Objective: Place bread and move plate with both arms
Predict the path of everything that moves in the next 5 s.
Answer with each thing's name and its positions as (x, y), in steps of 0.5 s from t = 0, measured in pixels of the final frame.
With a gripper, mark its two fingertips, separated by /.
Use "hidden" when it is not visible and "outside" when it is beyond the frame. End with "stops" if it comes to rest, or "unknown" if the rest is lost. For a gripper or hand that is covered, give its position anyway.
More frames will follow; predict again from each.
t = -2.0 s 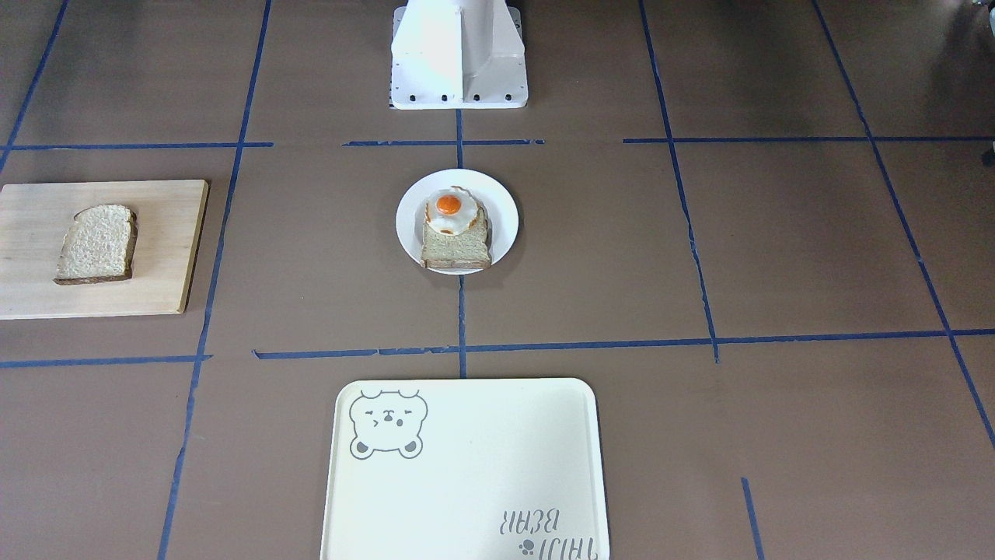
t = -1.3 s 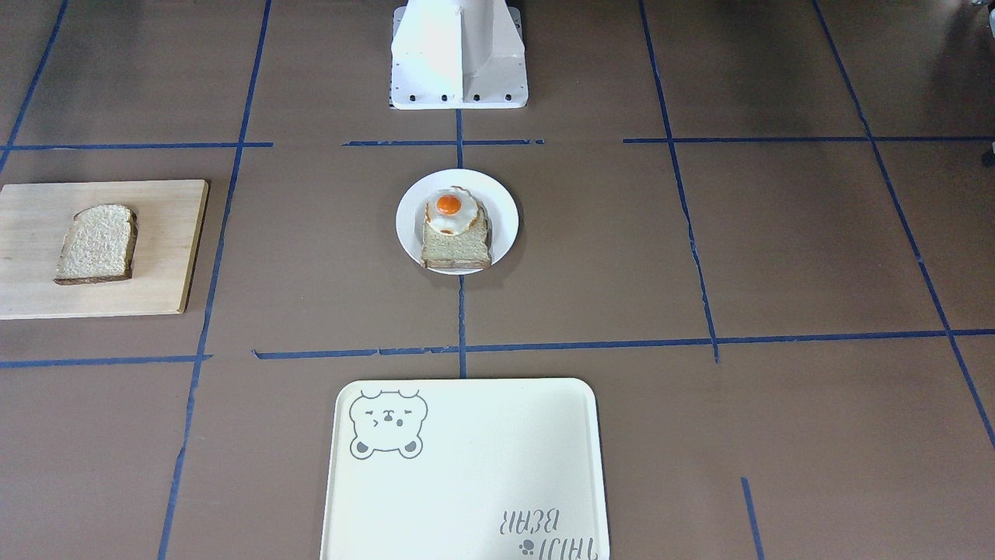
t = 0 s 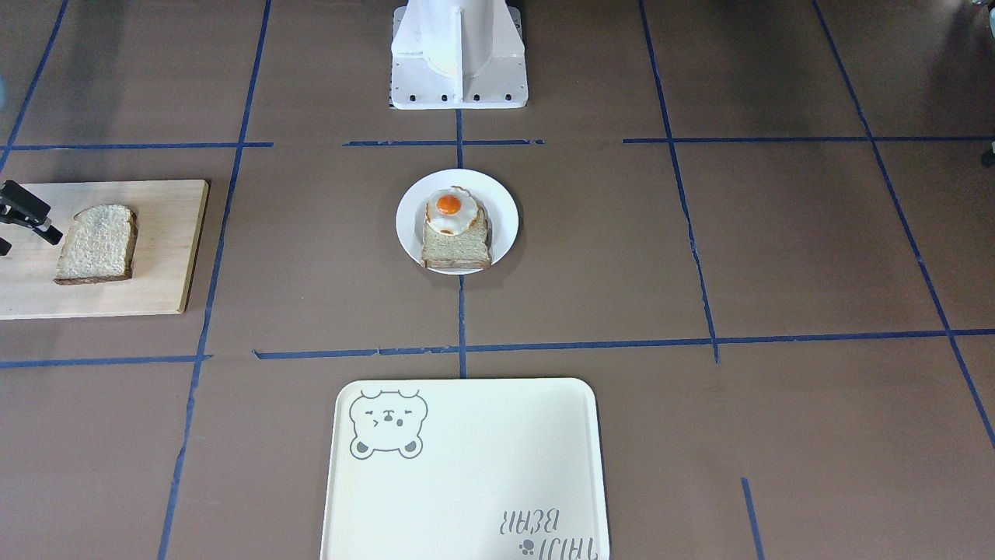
plain bread slice: (96, 243) (97, 243) (98, 243) (105, 242) (131, 234) (170, 222) (240, 215) (334, 212) (427, 209) (458, 212) (459, 215)
robot's right gripper: (68, 243)/(22, 253) (84, 252)/(43, 261) (84, 258)/(59, 264) (74, 260)/(73, 261) (86, 246)/(85, 247) (117, 230)/(116, 230) (223, 210)/(222, 210) (372, 201)/(371, 202) (430, 209)/(429, 209) (432, 215)/(431, 215) (421, 223)/(410, 225)

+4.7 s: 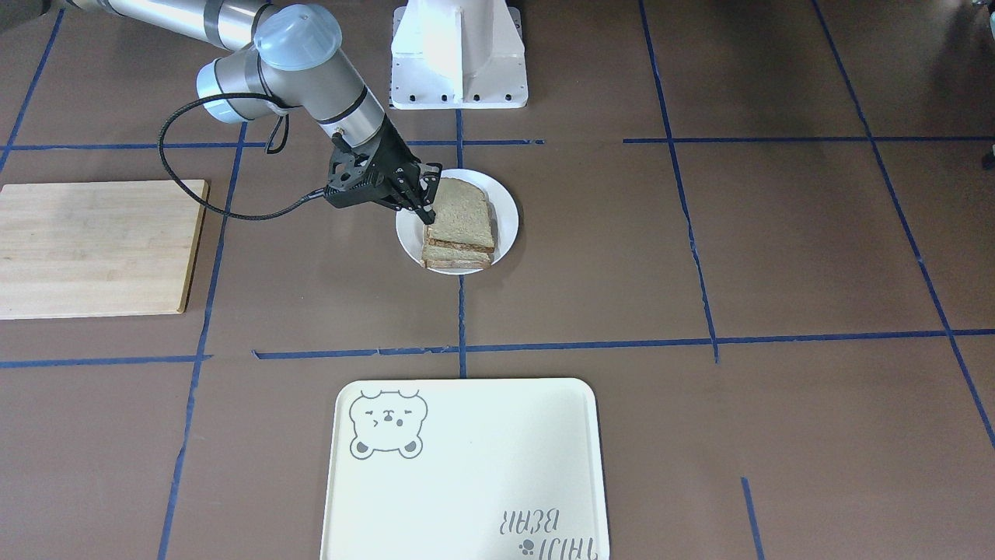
robot's left gripper: outside/(985, 165) outside/(985, 165) outside/(989, 172) outside (960, 238)/(907, 214) (779, 229)/(739, 215) (622, 222)/(586, 210) (538, 204)/(510, 188) (519, 216)/(494, 202) (511, 219)/(490, 208) (495, 213)/(493, 212)
robot's right gripper: (425, 218)/(424, 219) (406, 233)/(380, 236) (294, 261)/(234, 266) (50, 252)/outside outside outside stops

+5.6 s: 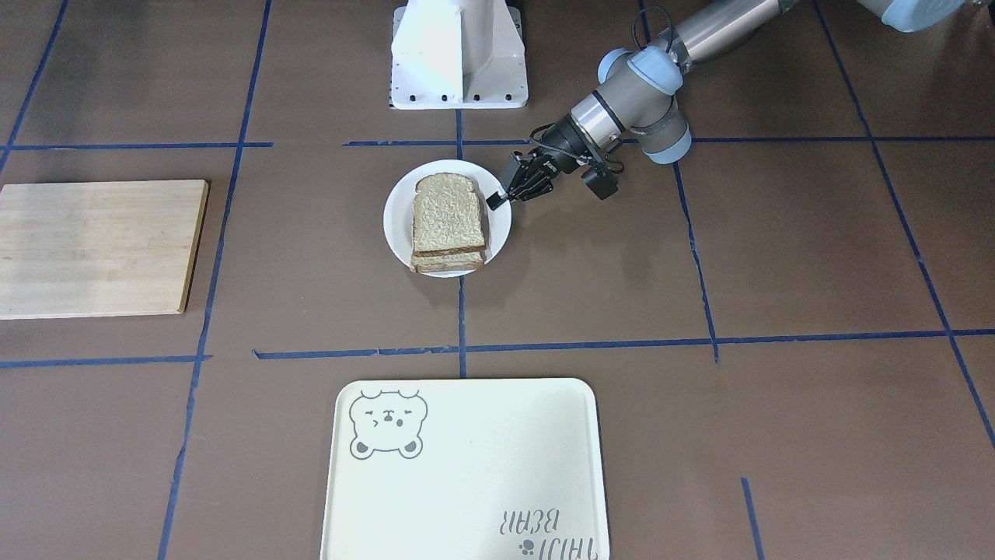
plain bread slice: (446, 215) (457, 246) (457, 388) (463, 443) (470, 457) stops
round white plate: (448, 218) (453, 249) (456, 382) (464, 436) (473, 451) stops
bread slice with fried egg: (446, 232) (457, 264) (462, 411) (469, 468) (478, 482) stops
robot's left gripper: (490, 208)/(489, 207) (501, 250)/(500, 249) (498, 368)/(497, 368) (506, 421)/(505, 422) (517, 421)/(504, 428) (584, 391)/(555, 403) (720, 347)/(675, 348) (911, 310)/(848, 297) outside outside outside

